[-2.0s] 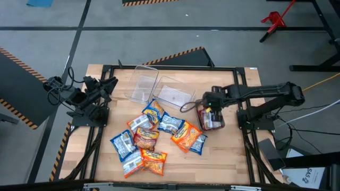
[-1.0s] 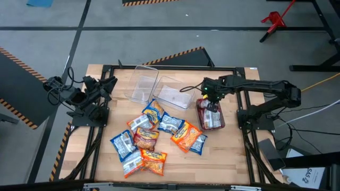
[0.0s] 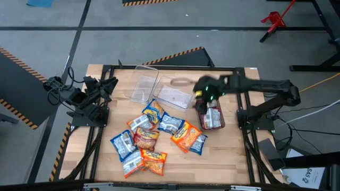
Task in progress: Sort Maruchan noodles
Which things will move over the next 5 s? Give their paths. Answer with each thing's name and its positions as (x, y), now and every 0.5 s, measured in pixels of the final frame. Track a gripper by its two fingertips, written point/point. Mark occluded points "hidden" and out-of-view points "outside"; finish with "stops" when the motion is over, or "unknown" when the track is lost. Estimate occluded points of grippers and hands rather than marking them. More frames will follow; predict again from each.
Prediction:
orange noodle packet: (186, 136) (186, 136) (186, 136) (186, 137) (185, 136) (181, 128) (171, 106) (175, 98) (179, 92) (182, 96) (181, 97)
robot's right gripper: (192, 108)/(195, 101) (187, 127)/(189, 119) (190, 131)/(192, 123) (192, 134)/(194, 130) (192, 133)/(192, 132) (186, 129)/(186, 129) (176, 96)/(176, 96) (180, 86)/(180, 86) (181, 90)/(181, 90) (185, 94)/(186, 93) (188, 91)/(191, 86)

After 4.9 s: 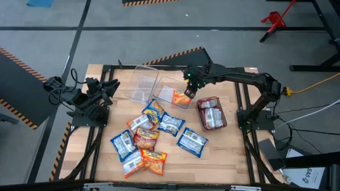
blue noodle packet: (171, 124) (171, 124) (171, 124) (171, 124) (171, 124) (171, 124) (171, 124) (171, 124) (170, 125) (168, 122) (159, 103)
clear plastic container: (174, 93) (174, 93) (173, 93) (173, 93) (173, 93) (173, 93) (173, 93) (174, 92) (174, 89) (174, 86) (174, 86)
robot's right gripper: (189, 89)/(192, 84) (189, 92)/(191, 89) (188, 95)/(189, 92) (187, 98)/(188, 95) (185, 101)/(186, 99) (183, 110)/(184, 108) (188, 134)/(188, 126) (182, 129)/(183, 118) (179, 129)/(180, 120) (180, 129)/(180, 129) (168, 114)/(168, 114)

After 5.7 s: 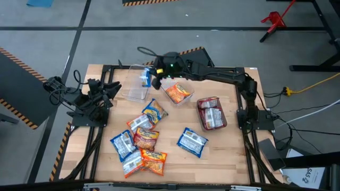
blue noodle packet: (147, 77) (142, 76) (141, 79) (139, 82) stops
blue and yellow noodle packet: (154, 111) (154, 111) (154, 111) (154, 111) (154, 111) (154, 111) (154, 111) (153, 107) (151, 98) (147, 90) (139, 85)
robot's right gripper: (148, 71)/(148, 71) (143, 74)/(143, 74) (141, 72)/(144, 68) (143, 82)/(146, 74) (157, 117)/(155, 108) (155, 128)/(151, 121) (156, 123)/(153, 116) (156, 120)/(156, 119) (151, 121)/(151, 121) (145, 93)/(145, 93) (135, 77)/(135, 77)

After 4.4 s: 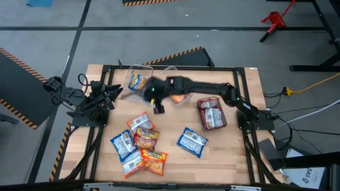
blue and yellow noodle packet: (149, 91) (141, 86) (138, 86) (138, 88) (138, 89) stops
robot's right gripper: (148, 100)/(148, 100) (135, 75)/(135, 75) (138, 83)/(138, 82) (135, 92)/(135, 87) (134, 90)/(134, 83) (138, 94)/(138, 92) (137, 95)/(137, 92) (147, 113)/(146, 106) (158, 134)/(156, 124) (155, 141)/(155, 130) (155, 140)/(154, 133)

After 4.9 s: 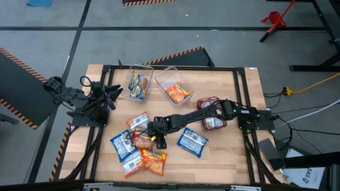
dark red and yellow noodle packet: (144, 138) (144, 136) (163, 127) (185, 116) (206, 111) (209, 113) (209, 115) (210, 116) (211, 116) stops
robot's right gripper: (155, 141)/(154, 133) (155, 136)/(155, 136) (161, 135)/(161, 135) (183, 122)/(183, 122) (214, 117)/(214, 117) (215, 120)/(215, 120) (215, 126)/(219, 124) (200, 127)/(206, 119) (187, 131)/(193, 123) (185, 136)/(190, 128) (189, 136)/(193, 132)

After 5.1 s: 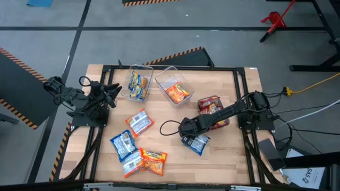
blue noodle packet: (195, 141) (186, 136) (164, 108) (146, 80) (138, 72) (142, 76) (142, 77) (142, 77) (144, 77) stops
robot's left gripper: (120, 84)/(122, 87) (120, 85)/(122, 87) (120, 85)/(122, 88) (120, 85)/(122, 87) (120, 85)/(122, 87) (120, 85)/(122, 87) (120, 84)/(122, 87) (119, 84)/(122, 87) (120, 85)/(122, 87) (122, 88)/(124, 91) (125, 94)/(126, 96)
robot's right gripper: (190, 136)/(192, 133) (181, 134)/(181, 134) (158, 100)/(158, 100) (142, 67)/(142, 67) (136, 62)/(136, 62) (140, 70)/(141, 69) (133, 80)/(135, 77) (137, 90)/(138, 88) (139, 94)/(139, 93) (142, 94)/(143, 92) (135, 128)/(133, 120)

